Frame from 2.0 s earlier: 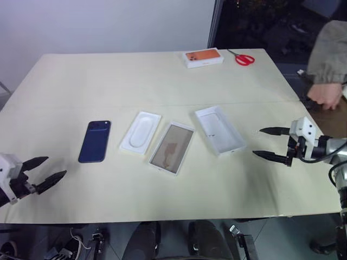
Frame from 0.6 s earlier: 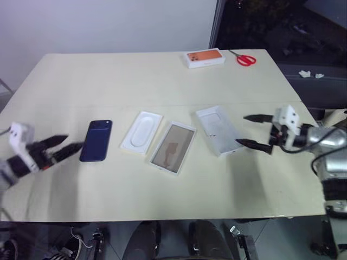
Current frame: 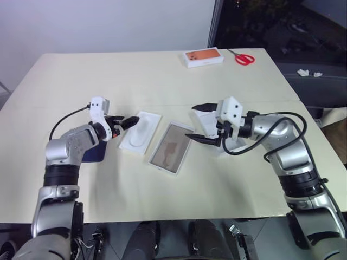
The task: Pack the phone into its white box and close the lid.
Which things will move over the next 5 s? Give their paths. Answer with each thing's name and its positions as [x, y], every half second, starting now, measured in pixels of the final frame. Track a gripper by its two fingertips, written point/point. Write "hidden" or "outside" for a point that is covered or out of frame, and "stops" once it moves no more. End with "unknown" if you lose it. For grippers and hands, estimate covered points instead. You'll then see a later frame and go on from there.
white insert tray: [141, 132] [141, 132] [151, 136] [150, 133] [145, 127] [165, 138] [174, 148] stops
left gripper: [125, 118]/[140, 118] [134, 129]/[144, 125] [139, 139]/[144, 134] [138, 135]/[141, 132] [132, 128]/[134, 126] [152, 137]/[154, 135] [162, 145]/[165, 142] [151, 144]/[157, 144] [140, 143]/[149, 146] [136, 143]/[146, 146] [136, 142]/[146, 145]
right gripper: [191, 108]/[184, 134] [191, 108]/[184, 134] [190, 107]/[182, 134] [190, 107]/[182, 134] [195, 124]/[190, 150] [202, 127]/[198, 153] [203, 126]/[198, 151] [192, 133]/[189, 149] [181, 140]/[179, 146] [175, 141]/[175, 144] [174, 142]/[173, 145]

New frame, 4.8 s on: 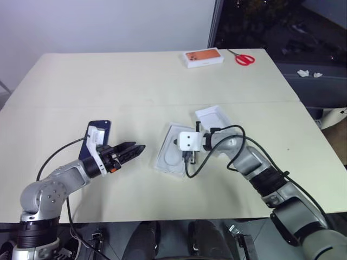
left gripper: [136, 142]/[146, 146] [135, 142]/[145, 145] [135, 141]/[145, 144] [134, 140]/[144, 144] [134, 140]/[144, 144] [134, 140]/[144, 143] [133, 140]/[143, 143] [121, 135]/[132, 138] [94, 135]/[101, 135] [72, 137]/[75, 135] [87, 141]/[90, 139]
right gripper: [174, 141]/[173, 143] [174, 145]/[173, 147] [174, 149]/[173, 151] [172, 151]/[171, 152] [170, 145]/[169, 146] [179, 139]/[178, 141] [168, 139]/[168, 140] [177, 133]/[177, 135] [150, 136]/[150, 138] [119, 143]/[119, 145] [118, 145]/[118, 147]

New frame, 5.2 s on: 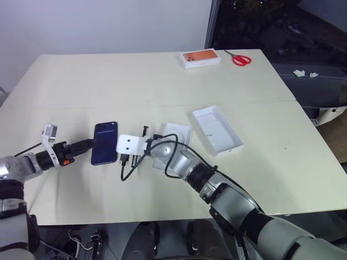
dark blue phone: [105, 143] [109, 143] [109, 145] [111, 144] [123, 141] [125, 141] [120, 138] [113, 140] [111, 143] [111, 145] [114, 144]
left gripper: [93, 143]/[97, 141] [98, 143]/[102, 141] [99, 145]/[102, 141] [100, 140]/[101, 138] [118, 146]/[119, 144] [118, 146]/[120, 144] [119, 145]/[120, 143] [111, 147]/[113, 139] [110, 151]/[113, 142] [110, 152]/[112, 143] [112, 152]/[113, 145]
right gripper: [118, 146]/[118, 148] [120, 146]/[120, 148] [120, 146]/[120, 148] [123, 145]/[123, 147] [120, 148]/[120, 150] [126, 142]/[126, 146] [123, 134]/[123, 137] [119, 138]/[118, 141] [119, 139]/[119, 142] [120, 139]/[120, 142] [125, 138]/[125, 141]

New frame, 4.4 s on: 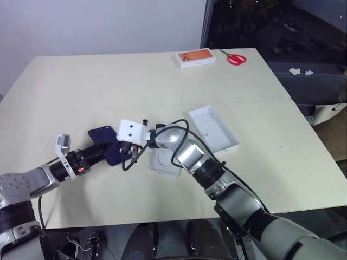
dark blue phone: [110, 146] [113, 144] [116, 143] [119, 142] [115, 143] [114, 141] [120, 141] [128, 141] [149, 141] [161, 142] [163, 144]
left gripper: [110, 152]/[112, 143] [111, 152]/[113, 145] [113, 151]/[114, 146] [114, 151]/[115, 147] [115, 151]/[117, 148] [116, 149]/[118, 146] [121, 148]/[123, 146] [129, 148]/[131, 146] [148, 148]/[151, 146] [159, 149]/[162, 147] [159, 152]/[168, 143]
right gripper: [119, 139]/[119, 142] [124, 138]/[124, 141] [129, 138]/[128, 141] [132, 138]/[131, 141] [127, 144]/[127, 147] [126, 145]/[126, 148] [144, 139]/[142, 150] [172, 134]/[169, 156] [186, 130]/[182, 154] stops

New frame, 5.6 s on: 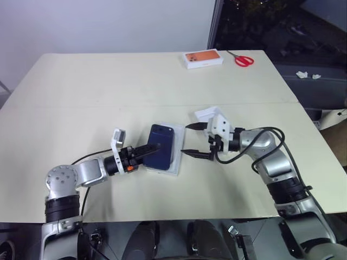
dark blue phone: [159, 147] [168, 147] [168, 148] [168, 148] [170, 148] [176, 150] [182, 151] [192, 153] [191, 153] [188, 153] [188, 153]
white insert tray: [166, 148] [168, 148] [168, 148] [168, 148] [170, 149] [176, 150] [182, 151] [192, 154] [191, 154] [188, 153] [188, 153]
white box base with brown interior: [166, 148] [168, 149] [168, 149] [168, 149] [170, 149] [176, 151] [183, 152] [192, 154] [192, 154] [189, 154] [189, 154]
white box lid with blue phone picture: [220, 131] [220, 131] [220, 131] [220, 131] [220, 131] [222, 131] [223, 131] [227, 131] [227, 130] [224, 129] [223, 130]
left gripper: [155, 152]/[161, 146] [161, 153]/[164, 150] [154, 145]/[157, 143] [133, 137]/[140, 142] [132, 134]/[141, 148] [148, 141]/[153, 149] [163, 148]/[165, 150] [174, 150]/[176, 152] [170, 148]/[173, 151] [149, 140]/[157, 149] [139, 135]/[149, 150]
right gripper: [185, 127]/[180, 151] [184, 126]/[179, 149] [184, 126]/[179, 149] [184, 125]/[178, 147] [188, 127]/[182, 145] [191, 134]/[188, 144] [195, 141]/[194, 144] [205, 145]/[204, 146] [207, 140]/[206, 145] [212, 117]/[205, 131] [215, 129]/[205, 140]

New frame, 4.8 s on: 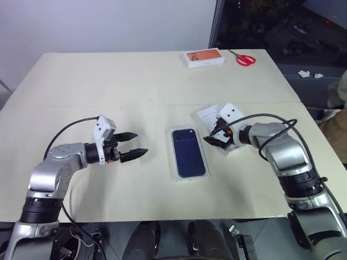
white box lid with blue phone picture: [223, 129] [223, 131] [209, 106] [190, 120] [171, 134] [165, 143] [172, 146] [177, 149] [176, 149] [179, 149] [187, 147]
left gripper: [138, 135]/[148, 150] [140, 135]/[151, 149] [139, 132]/[151, 147] [139, 131]/[149, 144] [138, 130]/[147, 141] [145, 136]/[148, 140] [159, 144]/[161, 147] [169, 150]/[171, 152] [158, 147]/[160, 149] [156, 146]/[157, 147] [168, 147]/[169, 149]
right gripper: [214, 126]/[203, 138] [216, 134]/[209, 142] [211, 112]/[203, 118] [191, 125]/[185, 127] [171, 138]/[167, 136] [166, 143]/[162, 140] [183, 143]/[180, 142] [200, 139]/[196, 144] [206, 131]/[200, 144] [202, 136]/[200, 140] [201, 138]/[201, 139]

